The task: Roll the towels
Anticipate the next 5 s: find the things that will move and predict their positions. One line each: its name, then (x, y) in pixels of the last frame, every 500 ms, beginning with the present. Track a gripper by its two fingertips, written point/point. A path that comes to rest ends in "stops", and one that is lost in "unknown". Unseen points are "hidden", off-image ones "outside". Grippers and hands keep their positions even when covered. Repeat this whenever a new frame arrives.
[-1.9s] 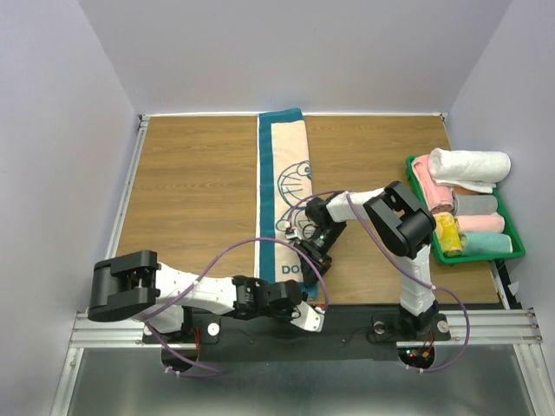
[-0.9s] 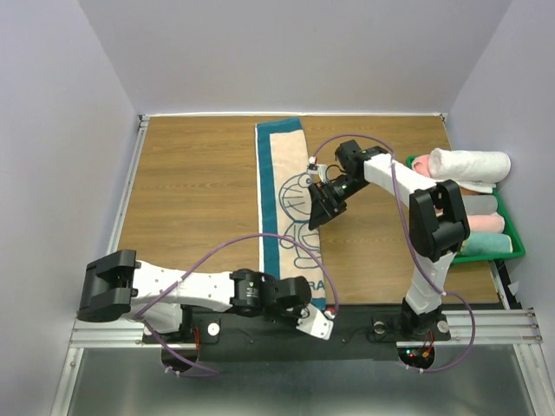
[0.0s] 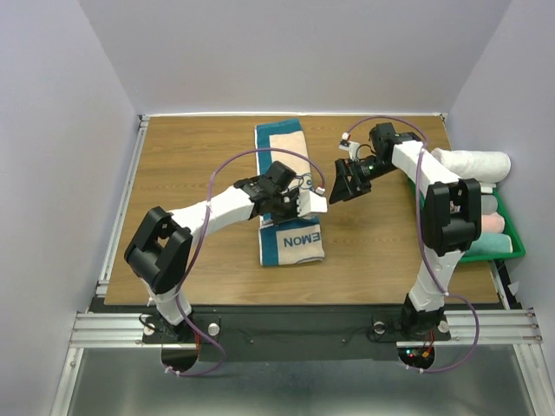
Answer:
robot's left gripper: (293, 217)/(293, 218) (293, 205)/(293, 205) (290, 201)/(290, 202) (289, 201)/(289, 201) (291, 201)/(291, 202) (292, 201)/(292, 204) (278, 168)/(283, 177) (286, 211)/(288, 212) (279, 215)/(282, 216) (277, 224)/(280, 244) (282, 239)/(279, 258)
robot's right gripper: (330, 203)/(343, 200) (330, 208)/(342, 206) (330, 209)/(342, 208) (330, 214)/(342, 213) (330, 217)/(341, 217) (330, 220)/(341, 221) (322, 205)/(329, 206) (300, 241)/(305, 243) (300, 246)/(305, 249) (291, 213)/(297, 213) (288, 218)/(296, 218)

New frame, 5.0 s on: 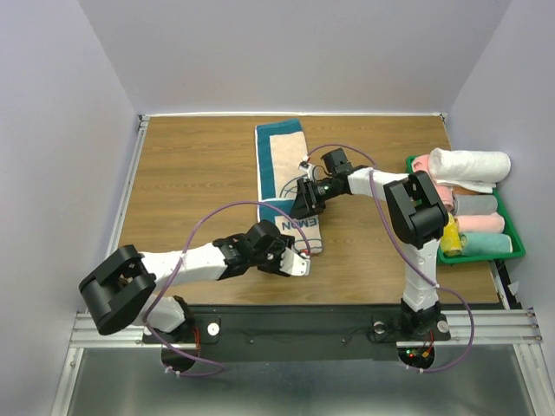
teal and beige cartoon towel: (285, 188) (289, 196) (292, 208) (293, 205) (292, 202) (292, 199) (292, 196) stops
robot's left gripper: (282, 239)/(279, 258) (282, 257)/(282, 257) (287, 272)/(287, 272) (290, 250)/(290, 250) (287, 234)/(287, 234) (289, 228)/(289, 228) (286, 221)/(286, 221) (287, 220)/(287, 220) (273, 204)/(276, 214) (291, 218)/(292, 248) (286, 224)/(284, 251)
robot's right gripper: (288, 218)/(296, 218) (292, 230)/(298, 230) (290, 222)/(297, 221) (292, 232)/(298, 231) (288, 228)/(298, 228) (301, 203)/(310, 203) (319, 200)/(322, 200) (308, 220)/(311, 221) (309, 229)/(313, 231) stops

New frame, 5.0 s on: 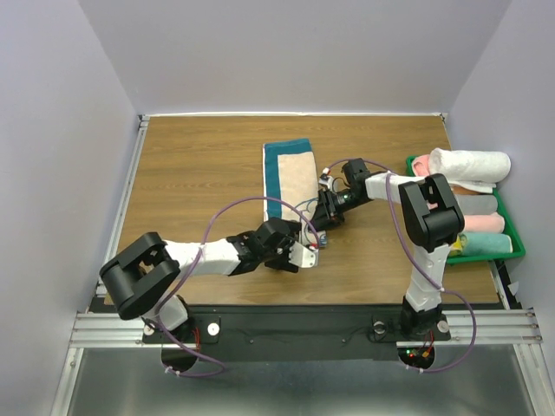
teal and beige cartoon towel: (293, 194) (293, 194) (288, 207) (286, 210) (286, 210) (286, 210) (286, 220) (283, 226) stops
robot's left gripper: (286, 224)/(284, 251) (291, 237)/(291, 241) (293, 252)/(292, 256) (287, 255)/(287, 257) (287, 254)/(287, 256) (287, 254)/(287, 255) (275, 243)/(276, 250) (237, 205)/(244, 221) (270, 248)/(267, 278) (279, 252)/(276, 270) (279, 254)/(276, 275)
robot's right gripper: (309, 230)/(313, 232) (308, 229)/(313, 232) (316, 224)/(326, 226) (341, 219)/(354, 202) (309, 257)/(313, 232) (298, 261)/(299, 248) (294, 265)/(294, 263) (291, 272)/(292, 272) (288, 271)/(288, 271) (289, 268)/(289, 268) (289, 266)/(289, 266)

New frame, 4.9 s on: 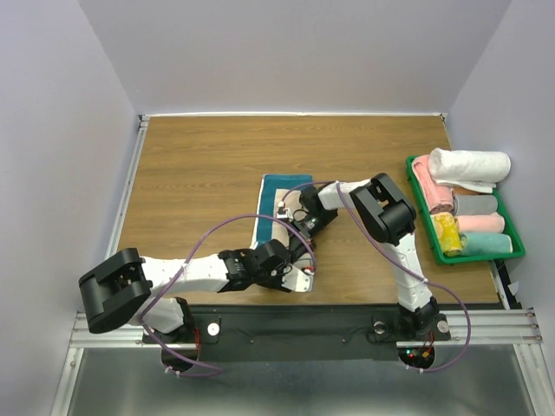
teal and beige cartoon towel: (284, 227) (286, 226) (290, 223) (292, 223) (291, 224) (288, 226) (284, 229) (279, 234) (274, 240) (271, 244) (271, 244)
robot's left gripper: (279, 254)/(276, 273) (280, 263)/(280, 264) (285, 260)/(285, 262) (290, 262)/(289, 265) (291, 262)/(291, 264) (289, 265)/(289, 266) (282, 257)/(283, 262) (248, 209)/(255, 224) (188, 158)/(212, 181) (252, 241)/(252, 273) (272, 254)/(270, 279)
robot's right gripper: (289, 266)/(289, 266) (290, 266)/(291, 266) (310, 230)/(317, 230) (345, 200)/(356, 189) (330, 243)/(338, 222) (303, 273)/(304, 248) (297, 266)/(297, 261) (292, 272)/(292, 267) (285, 277)/(286, 274) stops

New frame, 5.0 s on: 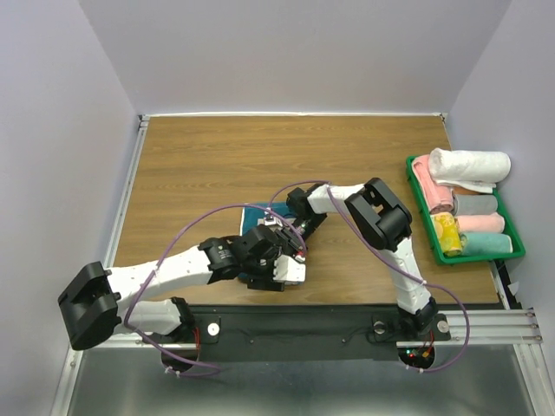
teal and beige cartoon towel: (271, 244) (272, 243) (271, 242) (271, 240) (271, 239) (271, 238) (271, 238) (260, 234) (255, 230) (265, 232) (278, 229)
robot's left gripper: (272, 254)/(270, 279) (270, 270)/(270, 271) (267, 269)/(267, 270) (269, 265)/(268, 266) (273, 260)/(273, 261) (274, 259)/(274, 259) (273, 257)/(273, 257) (262, 245)/(262, 246) (244, 217)/(246, 221) (253, 213)/(254, 214) (288, 203)/(289, 204)
robot's right gripper: (284, 275)/(286, 275) (284, 271)/(288, 272) (293, 254)/(298, 257) (301, 229)/(308, 230) (333, 206)/(346, 194) (295, 252)/(300, 224) (282, 270)/(281, 252) (272, 255)/(272, 252) (269, 255)/(268, 251) (270, 257)/(269, 253) (292, 252)/(292, 247)

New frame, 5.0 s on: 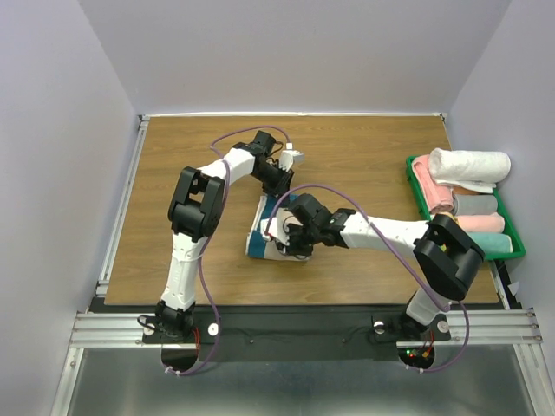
teal and beige cartoon towel: (278, 229) (278, 232) (278, 239) (277, 246) (277, 248) (279, 249) (278, 246) (278, 241) (278, 238) stops
robot's left gripper: (288, 204)/(289, 204) (272, 188)/(277, 191) (236, 162)/(252, 179) (265, 241)/(264, 272) (272, 254)/(267, 283) (273, 259)/(271, 269) (274, 255)/(273, 265) (275, 247)/(274, 253) (275, 245)/(275, 249) (274, 243)/(275, 248) (266, 218)/(268, 231)
robot's right gripper: (291, 252)/(291, 248) (293, 253)/(293, 249) (291, 262)/(291, 259) (290, 268)/(291, 267) (289, 266)/(290, 266) (289, 264)/(292, 264) (298, 221)/(307, 218) (321, 214)/(330, 201) (296, 248)/(299, 219) (287, 251)/(286, 238) (287, 246)/(287, 242)

